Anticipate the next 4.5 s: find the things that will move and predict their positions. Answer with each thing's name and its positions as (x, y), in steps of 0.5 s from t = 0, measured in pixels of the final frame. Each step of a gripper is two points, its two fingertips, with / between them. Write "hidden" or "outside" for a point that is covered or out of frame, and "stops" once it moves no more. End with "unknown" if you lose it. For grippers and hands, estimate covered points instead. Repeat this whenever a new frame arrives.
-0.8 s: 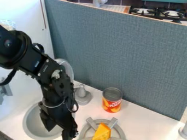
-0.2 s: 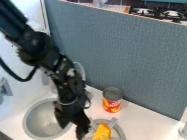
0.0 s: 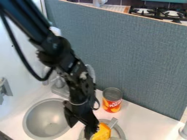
yellow cheese wedge: (102, 134) (102, 134) (101, 135) (98, 135) (89, 134) (70, 135) (54, 139) (56, 139) (59, 138) (62, 138)
black robot gripper: (71, 127)/(87, 139) (84, 128)/(100, 139) (91, 133)/(104, 139) (92, 134)/(103, 139) (84, 133)/(95, 139) (66, 133)/(77, 139) (49, 139)/(59, 139) (50, 139)/(61, 139) (51, 138)/(64, 139) (55, 126)/(71, 136)

